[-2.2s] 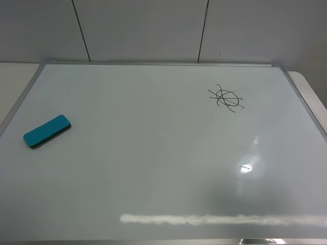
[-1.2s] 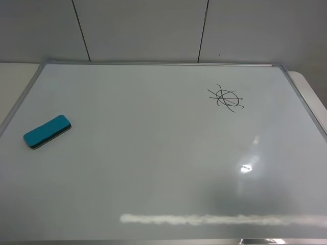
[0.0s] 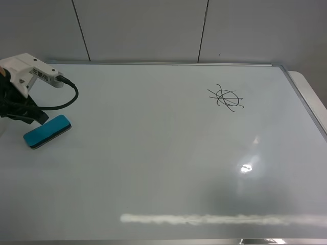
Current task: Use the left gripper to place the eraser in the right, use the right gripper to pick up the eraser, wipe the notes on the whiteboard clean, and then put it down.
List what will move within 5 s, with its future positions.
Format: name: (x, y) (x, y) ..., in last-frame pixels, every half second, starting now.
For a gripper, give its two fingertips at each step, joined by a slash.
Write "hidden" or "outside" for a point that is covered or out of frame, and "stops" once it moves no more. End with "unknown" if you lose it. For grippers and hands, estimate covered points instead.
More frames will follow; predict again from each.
teal whiteboard eraser: (48, 132) (48, 132) (48, 132) (49, 131) (62, 130) (98, 129) (151, 137) (180, 141) (205, 143) (222, 146) (229, 148)
left gripper: (31, 123)/(14, 111) (45, 137)/(28, 123) (48, 139)/(34, 126) (51, 139)/(39, 127) (65, 136)/(52, 126) (102, 134)/(87, 126) (157, 140)/(140, 135) (188, 140)/(173, 141) (214, 140)/(201, 145) (232, 141)/(219, 148) (240, 142)/(225, 149)

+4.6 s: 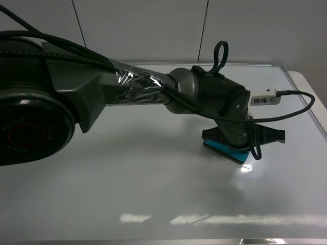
left gripper: (236, 141)/(223, 148) (241, 142)/(225, 149) (254, 141)/(227, 133) (259, 134)/(215, 122) (217, 101)/(175, 82) (193, 83)/(153, 60) outside outside outside outside outside

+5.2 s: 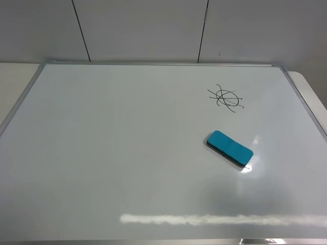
right gripper: outside outside outside outside (279, 148)/(278, 139) (230, 154)/(237, 143) (222, 154)/(233, 141) (217, 155)/(234, 139) (217, 159)/(235, 140) (219, 157)/(235, 141) (222, 153)/(234, 141)

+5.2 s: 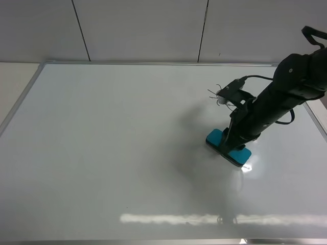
teal whiteboard eraser: (228, 148) (221, 115) (215, 104) (223, 101) (236, 100) (235, 99) (215, 99) (222, 95) (225, 94) (211, 96) (211, 93)
right gripper: (222, 152)/(234, 141) (213, 116)/(226, 109) (208, 104)/(222, 99) (216, 102)/(230, 97) (229, 100)/(243, 95) (227, 99)/(242, 95) (207, 99)/(222, 95) (214, 96)/(229, 91) (217, 95)/(232, 91) (203, 97)/(218, 93) (203, 93)/(218, 89)

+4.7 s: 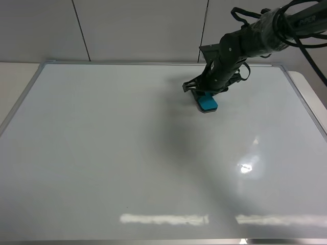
teal whiteboard eraser: (204, 97) (216, 89) (236, 85) (243, 92) (248, 101) (253, 111) (291, 129) (291, 144) (278, 146) (275, 147) (275, 147)
right gripper: (196, 98)/(211, 94) (209, 89)/(224, 86) (228, 85)/(243, 83) (235, 92)/(250, 89) (239, 101)/(255, 98) (245, 110)/(261, 107) (279, 128)/(296, 123) (281, 143)/(295, 136) (275, 139)/(286, 133) (273, 134)/(282, 128) (272, 130)/(279, 123)

